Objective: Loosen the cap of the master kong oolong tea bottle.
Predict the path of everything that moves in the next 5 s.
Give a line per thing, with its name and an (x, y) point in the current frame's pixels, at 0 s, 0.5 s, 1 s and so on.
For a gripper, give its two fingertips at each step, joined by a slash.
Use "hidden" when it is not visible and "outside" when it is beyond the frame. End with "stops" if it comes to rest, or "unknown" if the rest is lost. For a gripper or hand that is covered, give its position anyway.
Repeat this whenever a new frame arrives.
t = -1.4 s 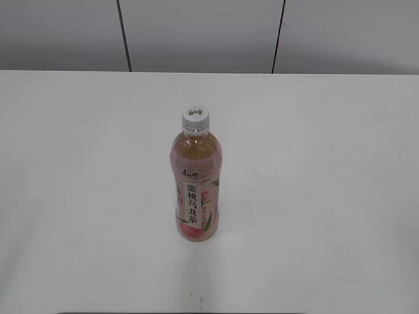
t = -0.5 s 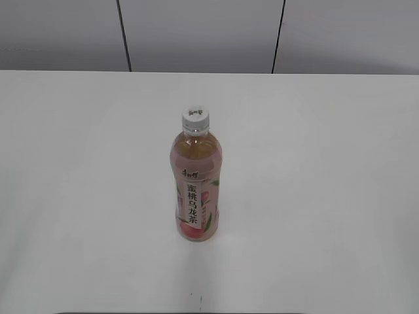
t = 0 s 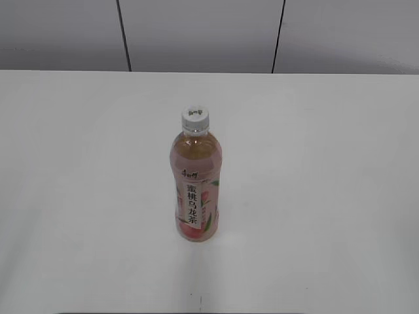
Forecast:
left gripper: outside outside outside outside outside (101, 122)/(64, 115) (130, 186)/(96, 160) (164, 208)/(132, 164) (187, 191)/(157, 149) (200, 186)/(174, 148) (223, 175)/(193, 135)

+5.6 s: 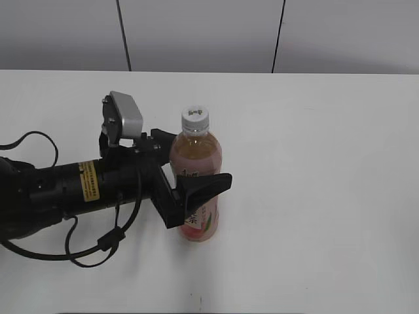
left gripper: (231, 181)/(202, 145) (231, 174)/(206, 144) (230, 173)/(207, 145) stops
right gripper: outside outside outside outside outside outside outside (312, 51)/(329, 39) (210, 61)/(240, 47) (178, 104)/(210, 92) (175, 113)/(208, 102)

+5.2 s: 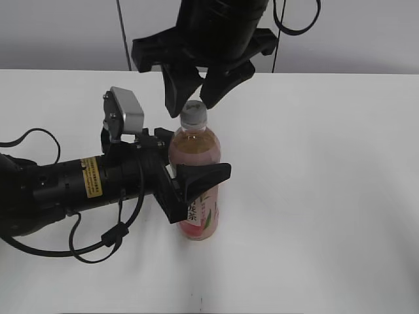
right gripper: (174, 116)/(208, 107) (175, 123)/(209, 114) (180, 129)/(210, 119) (185, 129)/(207, 115) (193, 128)/(198, 112) (202, 127)/(186, 109) (208, 125)/(178, 112) (194, 133)/(161, 114) (176, 113)/(177, 89) (159, 87)/(202, 61) (167, 109)/(221, 96)

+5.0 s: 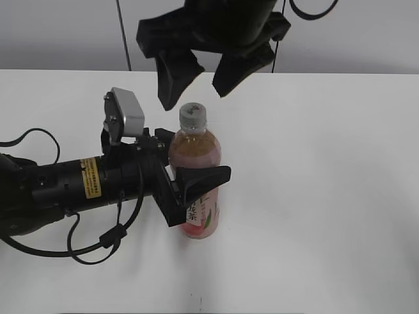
right gripper: (167, 109)/(221, 96) (174, 121)/(221, 114) (171, 132)/(214, 124) (175, 130)/(210, 119) (180, 129)/(206, 115) (186, 129)/(203, 111) (195, 130)/(194, 108) (203, 129)/(181, 112) (209, 127)/(178, 118) (211, 124)/(180, 121) (211, 122)/(181, 123)

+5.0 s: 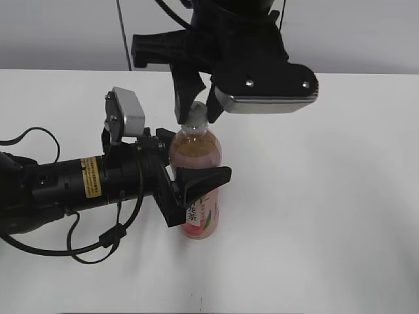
white bottle cap: (194, 113) (195, 108) (210, 85) (280, 63) (302, 113) (325, 162) (345, 202) (346, 197) stops
left gripper: (230, 174)/(208, 145) (231, 174)/(208, 145) (232, 176)/(208, 146) (232, 176)/(208, 146) (232, 175)/(208, 146) (232, 175)/(208, 145) (232, 174)/(208, 145) (231, 173)/(208, 145) (232, 174)/(207, 143) (233, 175)/(204, 137) (233, 162)/(200, 122)
right gripper: (211, 122)/(181, 123) (212, 117)/(182, 118) (223, 97)/(195, 90) (281, 79)/(273, 57) (305, 122)/(312, 104) (329, 165)/(352, 150) (354, 196)/(391, 184) (373, 177)/(415, 165) outside outside outside

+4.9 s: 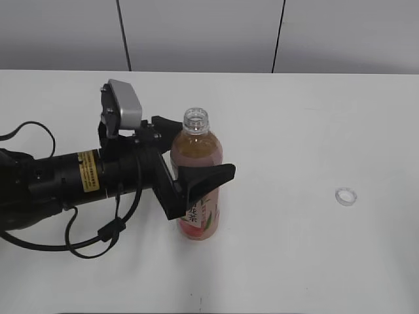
left gripper: (234, 171)/(202, 131) (229, 114)/(193, 74) (217, 66)/(178, 28) (186, 46)/(141, 15) (155, 26)/(104, 2) outside outside outside outside outside outside

